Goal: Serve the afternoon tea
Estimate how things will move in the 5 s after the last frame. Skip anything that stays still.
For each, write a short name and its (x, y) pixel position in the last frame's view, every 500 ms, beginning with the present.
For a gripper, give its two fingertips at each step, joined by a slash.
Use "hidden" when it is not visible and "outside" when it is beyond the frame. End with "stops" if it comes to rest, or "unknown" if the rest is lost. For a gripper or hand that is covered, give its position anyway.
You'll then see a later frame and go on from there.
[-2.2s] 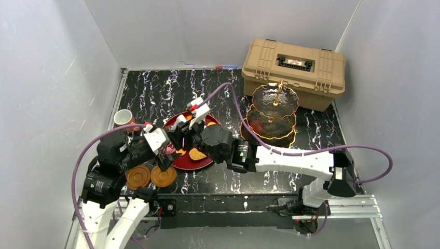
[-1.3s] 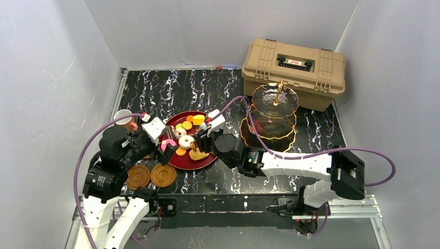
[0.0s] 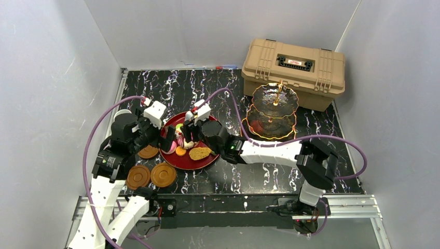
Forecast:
metal serving tongs: (187, 130) (186, 130) (187, 129) (199, 126) (223, 125) (248, 132) (245, 132) (241, 132) (238, 132) (235, 131) (231, 131)
white donut: (188, 143) (188, 143) (188, 142) (197, 139) (218, 139) (244, 142) (245, 142) (246, 142) stops
robot's right gripper: (181, 126)/(192, 120) (182, 125)/(190, 121) (182, 126)/(190, 121) (192, 117)/(201, 112) (225, 120)/(235, 116) (250, 126)/(260, 124) (259, 128)/(269, 127) (260, 129)/(270, 128) (259, 130)/(270, 129) (260, 131)/(270, 129) (250, 130)/(256, 128)

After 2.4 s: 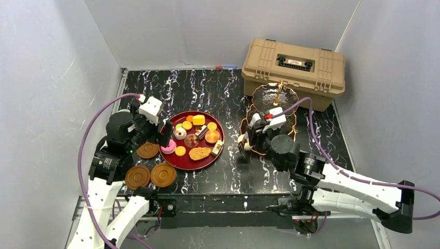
metal serving tongs: (249, 132) (245, 132) (242, 132) (239, 132) (235, 131) (232, 131) (228, 131) (225, 131) (222, 131) (218, 130) (215, 130)
white donut: (244, 142) (245, 142) (246, 142) (247, 142) (248, 142) (249, 142) (250, 142) (251, 141) stops
robot's right gripper: (247, 126)/(257, 123) (258, 128)/(269, 127) (260, 129)/(271, 128) (259, 130)/(270, 129) (259, 131)/(271, 129) (254, 131)/(260, 129) (217, 125)/(222, 122) (186, 113)/(192, 110) (187, 112)/(194, 108) (189, 112)/(198, 108) (189, 115)/(199, 110)

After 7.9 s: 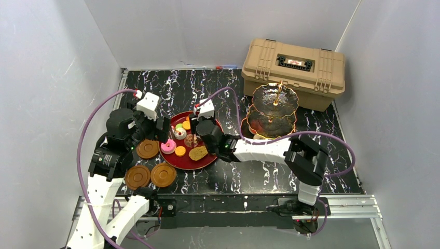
metal serving tongs: (195, 129) (197, 128) (202, 124) (213, 120) (231, 115) (250, 114) (260, 113) (258, 113) (254, 115) (248, 116) (243, 117)
chocolate cake slice: hidden hidden (205, 138) (213, 137) (227, 130) (247, 126) (256, 125) stops
robot's right gripper: (192, 118)/(203, 115) (195, 117)/(200, 115) (198, 117)/(204, 115) (207, 110)/(213, 109) (230, 107)/(237, 106) (251, 105)/(258, 104) (260, 103)/(267, 103) (258, 101)/(264, 101) (262, 101)/(269, 101) (260, 103)/(269, 102) (257, 101)/(265, 100)

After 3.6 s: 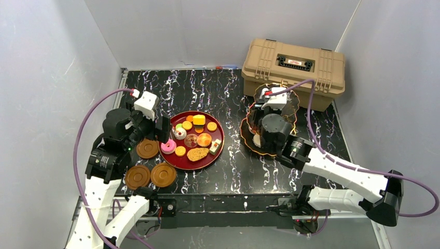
metal serving tongs: (258, 113) (252, 115) (247, 116) (242, 118) (236, 119) (231, 120) (226, 122) (220, 123) (215, 124) (210, 126) (207, 125)
robot's right gripper: (259, 100)/(265, 100) (262, 102)/(268, 102) (260, 102)/(269, 101) (254, 98)/(263, 96) (233, 101)/(241, 98) (203, 112)/(209, 108) (196, 112)/(203, 109) (196, 114)/(202, 110) (196, 117)/(205, 112) (199, 116)/(205, 112) (203, 114)/(209, 110)

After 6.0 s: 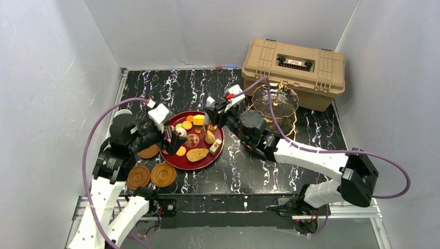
metal serving tongs: (208, 119) (204, 113) (202, 114) (201, 115) (200, 115) (201, 116) (205, 120) (205, 120) (205, 119) (205, 119) (207, 126)
robot's left gripper: (171, 121)/(187, 137) (198, 115)/(207, 127) (201, 116)/(204, 120) (200, 120)/(203, 123) (199, 120)/(202, 123) (199, 121)/(202, 125) (201, 128)/(204, 131) (200, 126)/(202, 130) (197, 122)/(199, 126) (191, 114)/(204, 133) (174, 111)/(193, 125)
robot's right gripper: (205, 107)/(211, 103) (204, 101)/(210, 98) (204, 100)/(211, 97) (198, 107)/(210, 101) (194, 113)/(205, 108) (194, 115)/(201, 111) (192, 115)/(200, 111) (191, 116)/(203, 110) (193, 115)/(199, 112) (197, 116)/(203, 113) (203, 121)/(209, 118)

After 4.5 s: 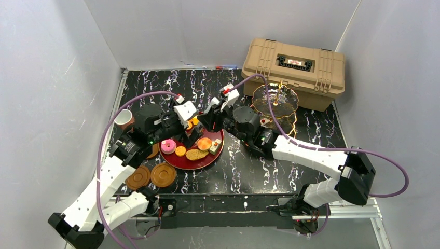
metal serving tongs: (205, 119) (207, 126) (207, 130) (205, 132) (209, 124) (212, 118) (209, 128) (208, 128) (209, 127) (215, 119) (230, 106)
round orange bun: (204, 144) (204, 144) (204, 144) (204, 144) (205, 142) (206, 140) (206, 141) (207, 140) (209, 138) (212, 130) (219, 117)
robot's left gripper: (190, 114)/(204, 133) (172, 111)/(192, 124) (168, 112)/(188, 124) stops
robot's right gripper: (198, 116)/(204, 113) (203, 123)/(210, 119) (200, 125)/(209, 119) (200, 128)/(207, 123) (200, 123)/(207, 118) (207, 114)/(213, 110) (202, 123)/(211, 118) (200, 124)/(209, 118) (201, 123)/(209, 118) (206, 113)/(213, 109) (232, 103)/(241, 99)

